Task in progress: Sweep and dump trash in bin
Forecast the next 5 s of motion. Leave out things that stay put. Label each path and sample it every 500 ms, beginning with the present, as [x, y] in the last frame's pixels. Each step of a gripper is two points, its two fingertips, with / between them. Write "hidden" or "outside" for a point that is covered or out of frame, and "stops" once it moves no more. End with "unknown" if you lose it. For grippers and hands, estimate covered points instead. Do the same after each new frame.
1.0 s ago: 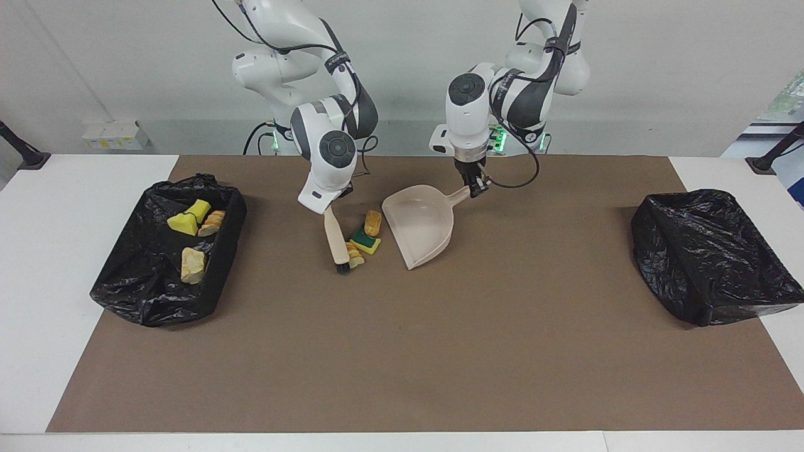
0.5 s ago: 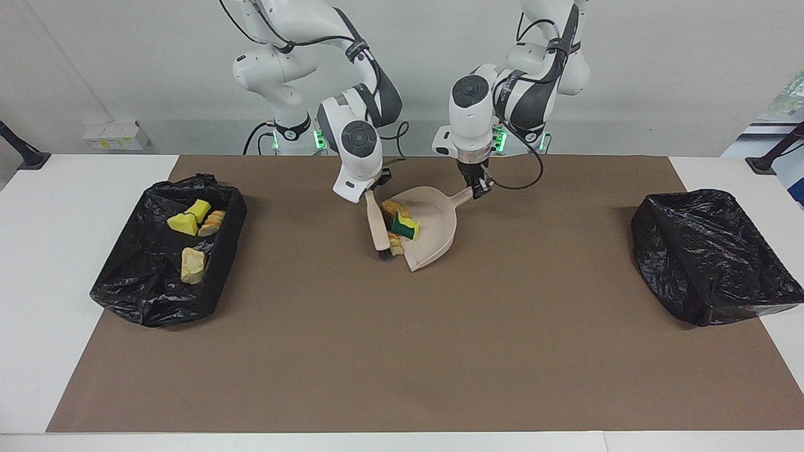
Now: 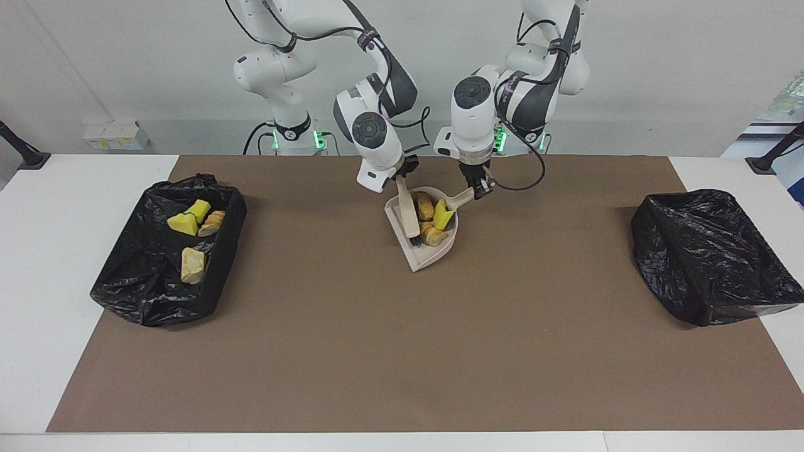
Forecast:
beige dustpan: [425, 226] [434, 228] [457, 223] [520, 223] [598, 226] [673, 218] [724, 207] [745, 203] [755, 195] [733, 191] [639, 216]
beige hand brush with black bristles: [407, 208] [379, 207] [334, 208] [293, 215] [273, 220] [291, 215] [348, 204] [401, 195] [425, 193] stops
yellow and green sponge: [442, 215] [450, 219] [476, 215] [541, 215] [618, 213] [691, 203] [732, 195] [720, 201] [695, 213] [699, 220] hidden
golden brown bread roll: [423, 206] [428, 209] [453, 203] [512, 203] [581, 206] [648, 198] [687, 189] [685, 195] [670, 208] [671, 207] hidden
pale striped croissant: [432, 234] [438, 236] [461, 232] [524, 233] [603, 234] [676, 226] [714, 216] [702, 221] [675, 229] [675, 229] hidden
robot's left gripper: [472, 191]/[478, 199] [480, 199]/[484, 208] [511, 196]/[515, 205] [581, 194]/[588, 203] [653, 187]/[665, 195] [735, 172]/[749, 179] outside outside outside outside [704, 169]/[714, 179]
robot's right gripper: [395, 178]/[403, 176] [366, 175]/[375, 173] [325, 175]/[334, 174] [287, 182]/[296, 181] [274, 191]/[283, 190] [281, 186]/[290, 185] [346, 178]/[355, 177] [403, 169]/[411, 169] [420, 170]/[428, 170] [416, 166]/[424, 166] [414, 166]/[426, 165]

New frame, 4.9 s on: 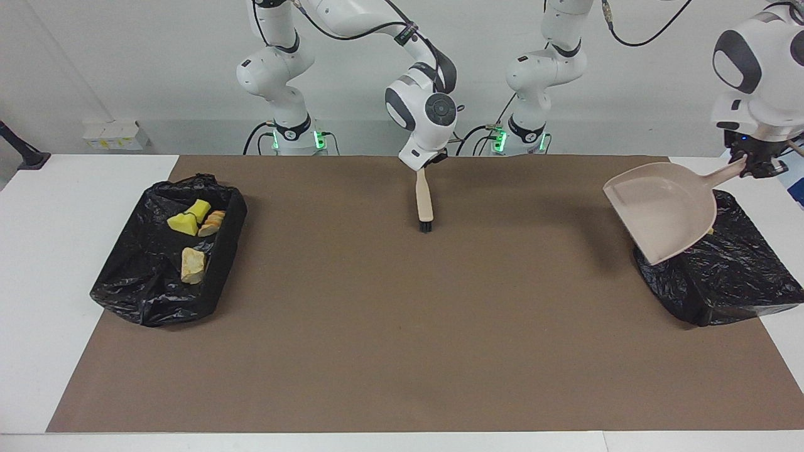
beige dustpan: [665, 207] [561, 241] [486, 273] [436, 288] [414, 284] stops
robot's left gripper: [737, 162]/[747, 173] [609, 187]/[621, 195] [506, 209]/[519, 214] [430, 231]/[441, 232] [406, 231]/[417, 231] [404, 228]/[428, 229] [479, 223]/[514, 222] [546, 226]/[580, 226] [592, 190]/[628, 193] [636, 143]/[680, 145] [647, 146]/[694, 150]
robot's right gripper: [415, 166]/[425, 166] [409, 163]/[437, 160] [386, 163]/[419, 159] [339, 168]/[373, 162] [285, 179]/[322, 171] [229, 187]/[270, 182] [183, 183]/[226, 182] [168, 175]/[212, 175] [168, 161]/[212, 163] [177, 159]/[220, 162] [178, 163]/[221, 166]

